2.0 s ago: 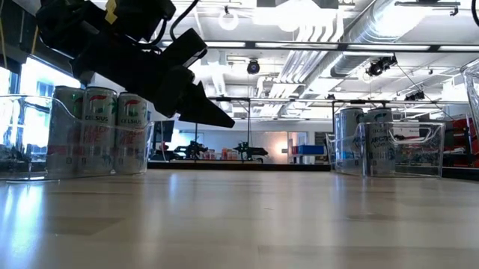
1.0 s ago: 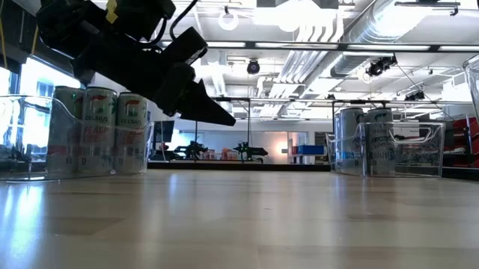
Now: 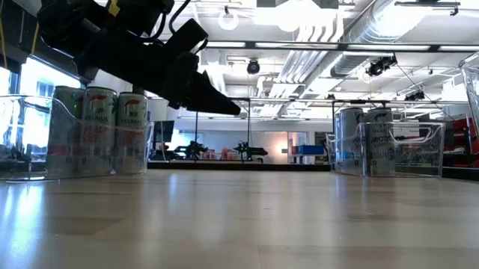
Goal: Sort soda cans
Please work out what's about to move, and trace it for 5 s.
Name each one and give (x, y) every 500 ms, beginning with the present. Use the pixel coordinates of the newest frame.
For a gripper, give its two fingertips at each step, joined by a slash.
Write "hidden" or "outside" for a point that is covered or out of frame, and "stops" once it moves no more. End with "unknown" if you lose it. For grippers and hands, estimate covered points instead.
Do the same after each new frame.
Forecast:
clear plastic bin: (472, 101) (467, 118) (460, 129) stops
robot's left gripper: (239, 111)/(239, 111) (239, 110)/(239, 110) (240, 108)/(240, 108) (240, 96)/(240, 96) (224, 7)/(224, 7) outside outside outside outside outside outside

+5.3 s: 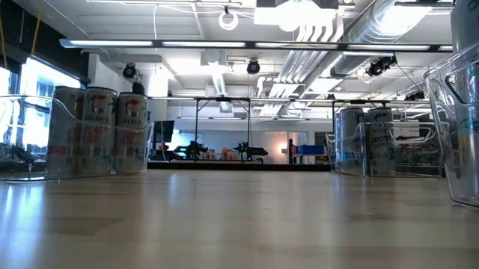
Celsius Tropical Vibe can: hidden hidden hidden (12, 82) (86, 91) (159, 100) (187, 107) stops
robot's left gripper: outside outside outside outside (184, 19)/outside (195, 59)/(198, 45) (186, 79)/(187, 63) (190, 82)/(194, 66) (192, 80)/(195, 60) (192, 39)/(192, 3) (132, 2)/outside
robot's right gripper: outside outside outside outside outside outside outside outside outside outside outside/(228, 10)

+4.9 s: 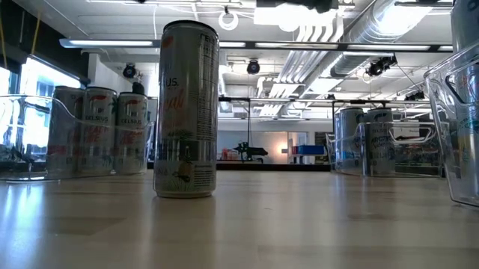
robot's left gripper: outside (121, 21)/outside (123, 30)/outside (120, 37)/outside (118, 34)/outside stops
robot's right gripper: outside outside/(194, 39) (161, 41)/(199, 66) outside outside outside outside outside outside outside outside

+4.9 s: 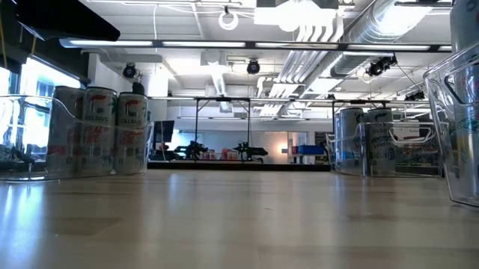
Celsius Tropical Vibe can: hidden hidden hidden hidden hidden hidden hidden hidden hidden (472, 112) (459, 112)
clear plastic bin: (460, 130) (460, 130) (460, 130) (460, 130) (460, 130) (460, 130) (460, 130) (460, 130) (460, 130) (457, 130) (445, 130)
robot's left gripper: (118, 32)/outside (120, 7)/outside (232, 11)/outside (265, 28)/(205, 31) (287, 25)/(247, 24) (384, 9)/(306, 21) outside outside outside outside outside
robot's right gripper: outside outside outside outside outside/(359, 8) outside/(362, 31) outside/(362, 6) outside/(363, 1) outside/(363, 1) outside/(364, 2) outside

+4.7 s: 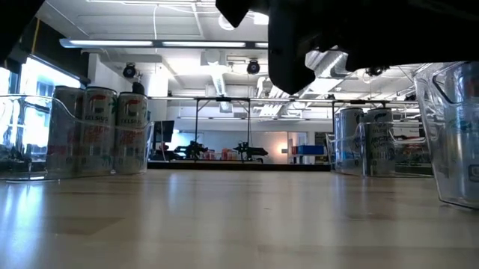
Celsius Tropical Vibe can: (472, 112) (451, 112) (426, 111) (398, 110) (375, 109) (371, 107) (370, 107) (370, 107) (370, 107) (370, 107) (364, 107)
clear plastic bin: (455, 131) (438, 130) (425, 131) (413, 134) (405, 136) (402, 137) (401, 137) (401, 137) (401, 137) (401, 137) (396, 137)
Celsius Tropical Vibe can: hidden hidden hidden (470, 92) (459, 100) (457, 100) stops
Celsius Tropical Vibe can: hidden hidden hidden hidden (446, 112) (439, 112) (439, 112) (439, 112) (439, 112) (439, 112) (430, 112)
robot's left gripper: outside outside (451, 55)/(451, 55) (426, 93)/(426, 93) (428, 88)/(429, 88) (428, 77)/(437, 76) outside (254, 28)/(250, 19) (216, 63)/(211, 57) (223, 66)/(219, 64) (196, 67)/(193, 67)
robot's right gripper: outside outside outside outside outside outside outside (380, 17)/(394, 40) (381, 93)/(391, 101) (371, 127)/(375, 129) (344, 139)/(344, 139)

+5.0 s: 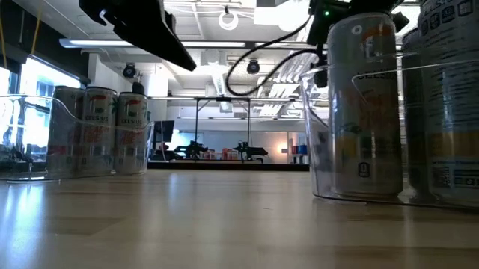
Celsius Tropical Vibe can: (364, 107) (272, 114) (252, 121) (242, 126) (243, 128) (243, 129) (243, 129) (243, 129) (243, 129) (239, 130) (234, 134)
clear plastic bin: (396, 137) (303, 139) (274, 142) (260, 144) (261, 145) (261, 145) (261, 145) (261, 145) (261, 145) (257, 146) (251, 147)
Celsius Tropical Vibe can: (454, 100) (338, 107) (305, 119) (286, 126) (286, 127) (287, 127) (287, 127) (287, 127) (287, 127) (281, 129) (272, 133)
Celsius Tropical Vibe can: (430, 112) hidden hidden hidden hidden hidden hidden hidden hidden hidden (264, 136)
robot's left gripper: (196, 67)/(193, 67) (171, 70)/(169, 72) (173, 82)/(172, 85) (179, 101)/(180, 104) (182, 104)/(182, 106) (177, 108)/(178, 109) (171, 121)/(171, 123) (205, 78)/(206, 77) (208, 56)/(207, 52) (203, 61)/(203, 56) (203, 62)/(203, 57)
robot's right gripper: (344, 139)/(344, 139) (298, 140)/(298, 140) (261, 138)/(261, 138) (252, 128)/(252, 128) (248, 137)/(247, 136) (246, 126)/(245, 123) (264, 56)/(267, 54) outside (312, 99)/(312, 99) (291, 149)/(291, 149) (286, 157)/(286, 157)

